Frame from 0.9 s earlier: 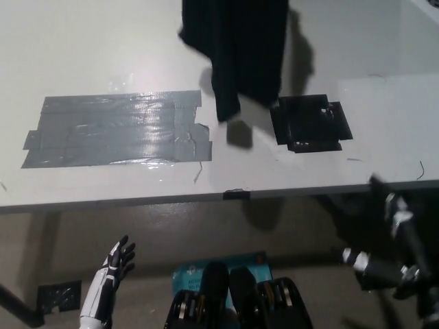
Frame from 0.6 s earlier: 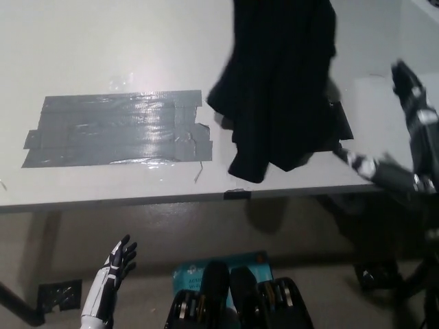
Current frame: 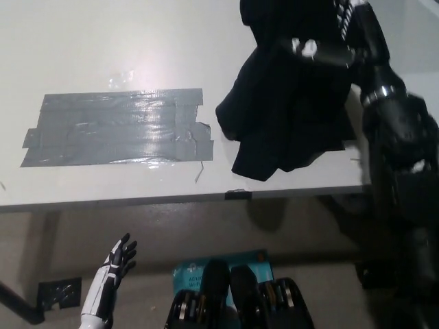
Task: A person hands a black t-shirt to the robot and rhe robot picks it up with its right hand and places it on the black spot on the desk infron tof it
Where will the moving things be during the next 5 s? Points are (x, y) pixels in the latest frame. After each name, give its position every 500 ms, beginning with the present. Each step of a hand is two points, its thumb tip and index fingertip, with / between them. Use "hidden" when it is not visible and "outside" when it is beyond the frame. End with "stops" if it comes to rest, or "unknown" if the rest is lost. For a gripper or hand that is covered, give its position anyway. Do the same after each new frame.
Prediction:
black t-shirt: (292, 86) (292, 89) (289, 88) (300, 67) (319, 45) (318, 79) (312, 105) (328, 104) (343, 106) (344, 110) (344, 110)
left robot hand: (119, 247)/(128, 234) (121, 244)/(130, 230) (121, 239)/(130, 225) (121, 236)/(130, 222) (120, 232)/(129, 218) (121, 231)/(129, 217) (121, 227)/(130, 212) (121, 223)/(130, 209) (122, 221)/(131, 207) (127, 220)/(135, 206) (131, 220)/(139, 206)
right robot hand: (280, 43)/(336, 0) (272, 13)/(316, 0) (273, 12)/(302, 0) (289, 1)/(314, 0) outside (307, 45)/(335, 29) (297, 81)/(317, 54) (332, 80)/(346, 30) outside outside (409, 26)/(438, 0)

